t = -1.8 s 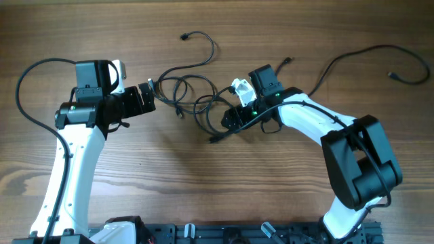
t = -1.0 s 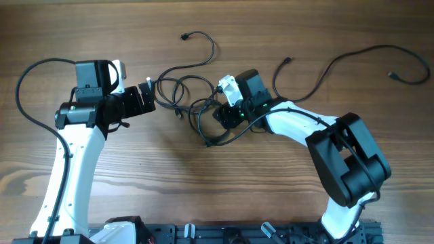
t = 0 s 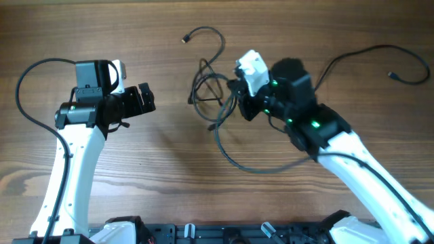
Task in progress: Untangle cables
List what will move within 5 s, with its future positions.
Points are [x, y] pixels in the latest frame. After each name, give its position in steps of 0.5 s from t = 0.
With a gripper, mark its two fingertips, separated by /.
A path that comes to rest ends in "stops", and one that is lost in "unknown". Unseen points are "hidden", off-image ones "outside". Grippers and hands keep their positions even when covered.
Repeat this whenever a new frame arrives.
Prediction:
thick black cable: [212, 97] [211, 96] [211, 97] [213, 99] [213, 98] [211, 92] [207, 102] [201, 99] [195, 95] [184, 91] [172, 96]
thin black cable: [206, 70] [205, 77] [205, 77] [206, 77] [206, 78] [205, 75] [207, 81] [205, 81] [202, 81] [197, 80] [189, 85]
robot's left gripper: [120, 104]/[153, 96] [120, 104]/[153, 96] [131, 99]/[160, 88] [177, 121]/[204, 121] [182, 134]/[210, 140] [173, 119]/[204, 124] [178, 95]/[212, 103] [171, 92]/[206, 103] [176, 93]/[176, 93] [172, 73]/[172, 73] [158, 70]/[159, 70]
robot's right gripper: [229, 83]/[229, 83] [228, 79]/[228, 79] [225, 81]/[226, 81] [225, 81]/[225, 81] [224, 80]/[224, 80] [223, 77]/[223, 77] [214, 89]/[214, 89] [205, 98]/[206, 98] [202, 103]/[202, 103] [203, 113]/[216, 89] [200, 114]/[216, 87]

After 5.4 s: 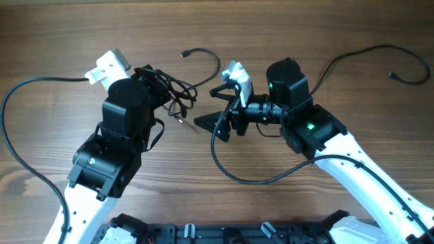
thick black cable: [167, 91] [186, 89] [190, 92] [171, 101] [151, 110] [143, 118] [161, 117] [149, 119] [139, 103] [148, 71] [139, 70]
thin black cable: [186, 83] [195, 85] [200, 89] [200, 95] [199, 101] [198, 111] [199, 126] [173, 126] [165, 113] [186, 106] [179, 102]
robot's left gripper: [149, 67]/[149, 67] [173, 76]/[173, 76] [139, 95]/[139, 95] [84, 100]/[85, 100] [46, 118]/[46, 118] [29, 123]/[29, 123] [74, 94]/[74, 94] [61, 96]/[61, 95] [93, 38]/[93, 38] outside outside
robot's right gripper: [196, 121]/[210, 94] [192, 103]/[211, 81] [259, 68]/[290, 77] [249, 79]/[280, 80] [237, 90]/[267, 82] [234, 94]/[261, 83] [215, 117]/[224, 93] [236, 84]/[265, 81] [216, 101]/[234, 83] [206, 107]/[220, 84] [201, 114]/[212, 89]

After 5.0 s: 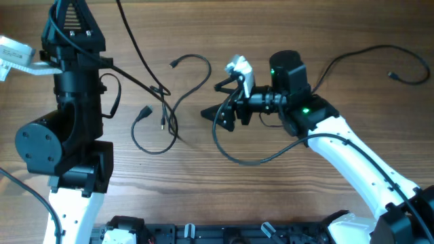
thick black cable: [139, 70] [143, 69] [143, 69] [140, 73] [142, 75] [144, 76] [172, 79] [202, 83] [216, 89] stops
thin black cable: [179, 102] [185, 109] [188, 112] [189, 112] stops
robot's left gripper: outside outside outside outside outside outside [147, 26]/[147, 26] [222, 70]/[222, 70] [220, 107]/[220, 107] [156, 142]/[174, 135] [141, 155]/[169, 148]
robot's right gripper: [201, 114]/[212, 89] [173, 105]/[192, 82] [185, 93]/[207, 82] [193, 80]/[210, 89] [181, 82]/[186, 106] [192, 87]/[192, 87] [219, 45]/[219, 45] [273, 27]/[273, 27] [318, 33]/[318, 34] [317, 41]/[317, 42] [316, 43]/[316, 44]

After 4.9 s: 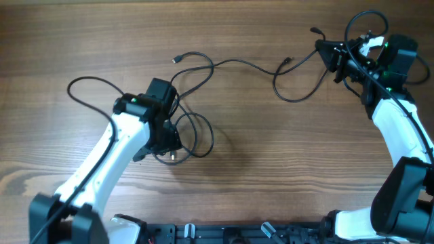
thick black cable: [217, 92] [218, 92] [218, 92] [222, 82] [243, 70] [302, 80] [332, 119] [318, 132] [312, 138] [308, 142] [305, 145]
thin black cable: [191, 110] [191, 110] [192, 110] [192, 110] [192, 110] [192, 110] [192, 110] [189, 111] [183, 110] [176, 109] [170, 107]
robot's left gripper: [146, 154]/[172, 147] [141, 143]/[168, 140] [145, 143]/[158, 141] [158, 142]/[158, 142] [128, 86]/[128, 86] [176, 86]/[176, 86] [221, 111]/[221, 111] [210, 130]/[210, 130] [204, 137]/[204, 137] [179, 145]/[180, 146] [160, 136]/[190, 142]
robot's right gripper: [316, 43]/[316, 43] [316, 44]/[316, 45] [317, 44]/[317, 44] [317, 35]/[316, 35] [349, 5]/[349, 5] outside outside outside outside outside outside

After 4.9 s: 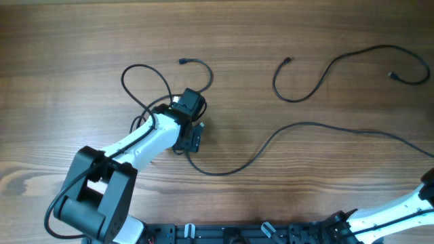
thin black cable: [170, 107] [167, 108] [162, 112] [161, 113] [161, 113] [160, 112] [159, 110] [155, 112] [152, 113] [158, 106] [174, 91]
robot's left gripper: [158, 137]/[189, 144] [155, 119]/[189, 122] [114, 134]/[149, 122] [101, 148]/[130, 126] [105, 150]/[133, 128] [108, 151]/[135, 128] [113, 151]/[140, 128] [115, 151]/[142, 128] [115, 151]/[142, 128] [115, 154]/[142, 131] [124, 151]/[150, 128]
robot's right gripper: outside outside [285, 23]/[314, 29] [219, 56]/[242, 62] [199, 74]/[221, 79] [185, 71]/[205, 78] [186, 69]/[203, 76] [173, 72]/[189, 77] [173, 82]/[183, 84] [196, 70]/[196, 70] [222, 55]/[222, 55]

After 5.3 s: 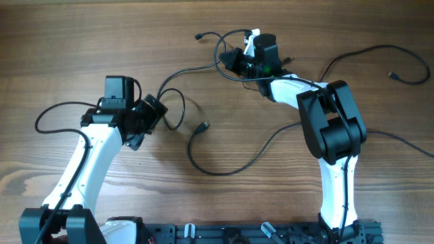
thin black cable: [182, 83] [186, 82] [186, 82] [184, 78] [180, 72] [186, 64] [223, 46] [246, 38] [246, 45] [255, 48] [256, 49]
robot's left gripper: [144, 135]/[164, 110] [154, 114]/[169, 87] [156, 102]/[187, 97] [175, 106]/[190, 105] [165, 99]/[166, 99] [114, 80]/[114, 80] [141, 54]/[141, 54] [173, 38]/[173, 38] [136, 27]/[141, 23] [136, 34]/[145, 28] [128, 51]/[154, 34]
robot's right gripper: [220, 56]/[220, 56] [219, 57]/[219, 57] [219, 59]/[219, 59] [219, 60]/[219, 60] [220, 58]/[221, 58] [246, 31]/[246, 31] [303, 15]/[303, 16] [328, 24]/[328, 24] [323, 39]/[323, 39] [319, 26]/[327, 50] [327, 8]/[345, 26]

